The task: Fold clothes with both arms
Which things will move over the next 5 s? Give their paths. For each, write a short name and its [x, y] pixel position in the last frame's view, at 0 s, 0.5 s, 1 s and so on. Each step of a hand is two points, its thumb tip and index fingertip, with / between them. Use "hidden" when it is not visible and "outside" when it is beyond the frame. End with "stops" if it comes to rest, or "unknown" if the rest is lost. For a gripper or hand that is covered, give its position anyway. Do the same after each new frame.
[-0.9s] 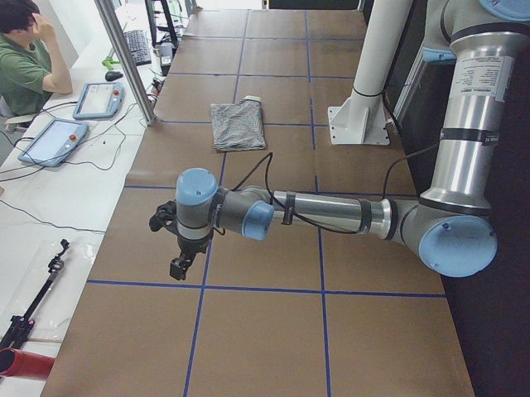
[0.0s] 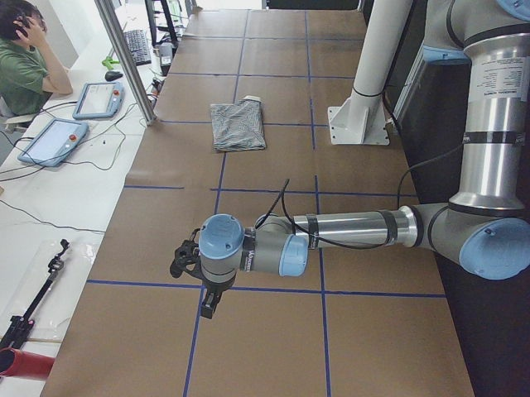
human hand: [17, 31]/[17, 19] [17, 31]/[16, 20] [17, 31]/[15, 21] [17, 32]/[14, 24] [19, 32]/[18, 25] [29, 29]/[28, 21] [38, 26]/[38, 17] [36, 26]/[36, 16] [32, 27]/[32, 15] [27, 28]/[23, 17] [26, 28]/[20, 18]

